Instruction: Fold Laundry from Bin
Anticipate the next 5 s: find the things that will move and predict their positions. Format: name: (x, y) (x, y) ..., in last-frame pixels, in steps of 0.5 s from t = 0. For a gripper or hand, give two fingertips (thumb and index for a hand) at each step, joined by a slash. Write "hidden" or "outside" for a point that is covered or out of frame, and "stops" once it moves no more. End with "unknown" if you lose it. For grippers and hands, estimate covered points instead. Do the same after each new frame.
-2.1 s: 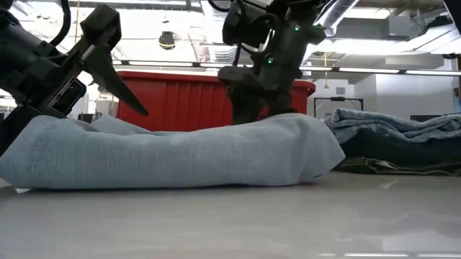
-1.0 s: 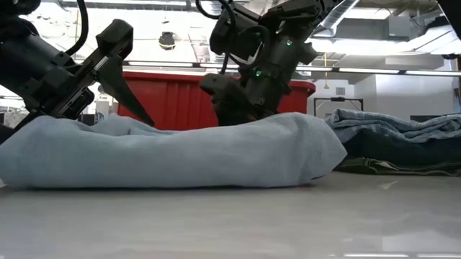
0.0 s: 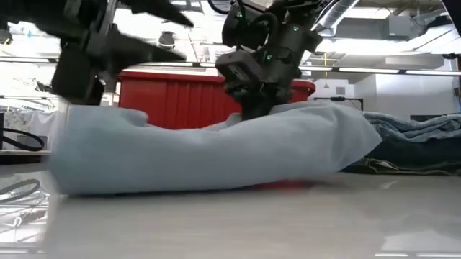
folded light blue denim garment: (212, 150) (269, 119) (310, 81) (306, 36) (340, 29) (353, 40) (357, 62) (361, 87) (373, 104) (386, 110) (388, 113)
robot's left gripper: (186, 59)/(193, 28) outside (178, 14)/outside (172, 34)/(177, 7) (172, 36)/(178, 11) (171, 40)/(177, 15) (171, 42)/(177, 18) (167, 51)/(175, 29) (165, 55)/(174, 34) (167, 52)/(175, 29) (178, 43)/(184, 20)
robot's right gripper: (242, 147)/(247, 150) (272, 104)/(275, 107) (291, 45)/(294, 49) outside outside (348, 5)/(350, 9) (349, 19)/(350, 23) (361, 76)/(363, 78) (385, 108)/(390, 109) (386, 79)/(407, 80) (364, 90)/(379, 92)

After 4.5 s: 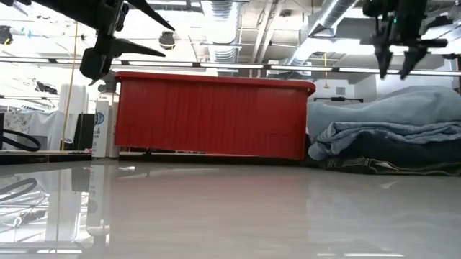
robot's left gripper: (167, 52)/(175, 29) (178, 43)/(184, 20) (186, 41)/(191, 18) (206, 1)/outside outside (214, 42)/(219, 39) (212, 78)/(221, 79) (208, 102)/(217, 102) (225, 114)/(233, 110) (248, 102)/(255, 94) (275, 111)/(283, 103)
robot's right gripper: (386, 79)/(407, 80) (364, 90)/(379, 92) (393, 132)/(403, 131) (371, 101)/(379, 102) (333, 35)/(339, 39) (309, 28)/(313, 33) (308, 64)/(313, 67) (304, 93)/(310, 95) (298, 71)/(303, 75) (297, 63)/(302, 66) (285, 52)/(289, 56)

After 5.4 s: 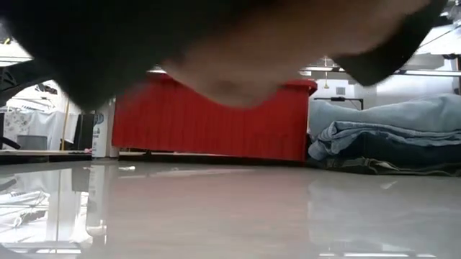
human hand: (169, 66)/(209, 86) (97, 47)/(151, 79) outside outside outside outside outside (162, 248)/(313, 183) outside outside outside
robot's left gripper: (285, 125)/(294, 120) (287, 131)/(292, 129) (274, 92)/(275, 92) (281, 90)/(282, 88) (290, 93)/(297, 89) (291, 117)/(297, 112) (291, 130)/(296, 126) (294, 137)/(295, 135) (282, 112)/(282, 112) (260, 59)/(260, 59) outside
robot's right gripper: (290, 49)/(293, 53) (289, 47)/(292, 51) (286, 38)/(289, 41) (290, 36)/(293, 40) (291, 38)/(294, 42) (291, 39)/(294, 42) (292, 39)/(295, 42) (291, 36)/(293, 40) (289, 30)/(291, 34) (291, 34)/(294, 37) (286, 26)/(288, 30)

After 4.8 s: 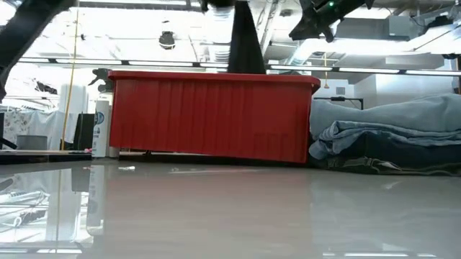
black Puma boxer briefs: (246, 68) (232, 50) (217, 32) (236, 38) (244, 74) (234, 124) (232, 149) (234, 156) stops
robot's left gripper: (243, 5)/(243, 5) outside outside outside outside (235, 38)/(236, 34) (196, 58)/(191, 50) (187, 91)/(180, 88) (192, 82)/(188, 79) (189, 83)/(188, 80) (183, 102)/(181, 101)
robot's right gripper: (290, 33)/(294, 36) (279, 10)/(279, 11) (282, 55)/(282, 55) (296, 94)/(296, 94) (302, 83)/(303, 83) (314, 9)/(314, 11) outside/(302, 9) (278, 79)/(268, 85) (287, 137)/(266, 144) (269, 132)/(251, 139) (275, 147)/(257, 152)

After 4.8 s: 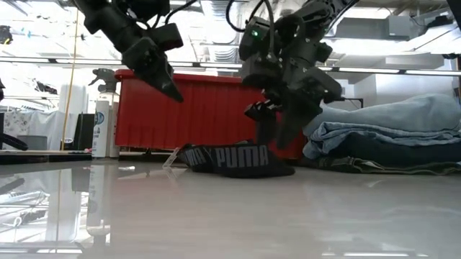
black Puma boxer briefs: (236, 159) (236, 159) (241, 160) (239, 134) (243, 108) (272, 99) (279, 97) (287, 99) stops
robot's left gripper: (182, 100)/(180, 99) (185, 101)/(184, 99) (184, 102)/(183, 101) (179, 104)/(175, 103) (181, 104)/(179, 102) (191, 105)/(189, 99) (228, 120)/(231, 115) (237, 128)/(230, 115) (233, 127)/(231, 105) (238, 117)/(235, 97) (206, 95)/(198, 73)
robot's right gripper: (277, 145)/(257, 151) (264, 145)/(254, 148) (266, 168)/(266, 168) (259, 82)/(259, 83) (265, 1)/(265, 2) outside outside outside outside outside outside

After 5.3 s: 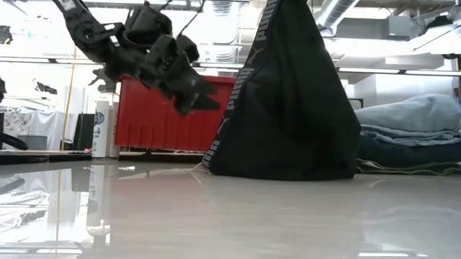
black Puma boxer briefs: (286, 99) (286, 99) (290, 99) (260, 90) (229, 80) (217, 80) (217, 87) (218, 90) (222, 91) (223, 91) (213, 92)
robot's left gripper: (220, 104)/(216, 90) (230, 146)/(224, 130) (256, 159)/(254, 152) (205, 78)/(205, 78) (160, 25)/(160, 25) outside (139, 30)/(139, 30) (136, 46)/(136, 46) (161, 26)/(161, 26) (182, 12)/(182, 12) outside
robot's right gripper: outside outside outside outside outside outside (294, 11)/(294, 11) (297, 14)/(297, 14) outside outside outside

